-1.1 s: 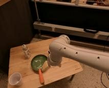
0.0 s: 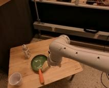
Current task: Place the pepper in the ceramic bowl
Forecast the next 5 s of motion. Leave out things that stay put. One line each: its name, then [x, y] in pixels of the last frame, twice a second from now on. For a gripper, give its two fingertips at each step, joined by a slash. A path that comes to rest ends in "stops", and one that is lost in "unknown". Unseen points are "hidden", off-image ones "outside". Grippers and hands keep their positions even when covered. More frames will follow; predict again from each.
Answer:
robot's right gripper: [58, 66]/[43, 71] [58, 66]/[43, 71] [57, 66]/[42, 71] [53, 71]/[38, 78] [49, 74]/[35, 82] [47, 75]/[34, 82] [47, 76]/[34, 83] [46, 76]/[34, 83] [46, 77]/[34, 83] [42, 79]/[36, 82] [40, 80]/[38, 82]

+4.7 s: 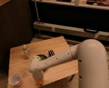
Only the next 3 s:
orange pepper: [39, 78] [40, 76] [42, 69] [43, 63] [42, 63] [40, 62] [39, 62]
robot's right gripper: [41, 80]/[37, 82] [41, 79]/[39, 80] [41, 70]/[39, 71] [43, 66]/[41, 66] [44, 65]/[41, 66] [41, 64]/[36, 65] [43, 63]/[32, 65]

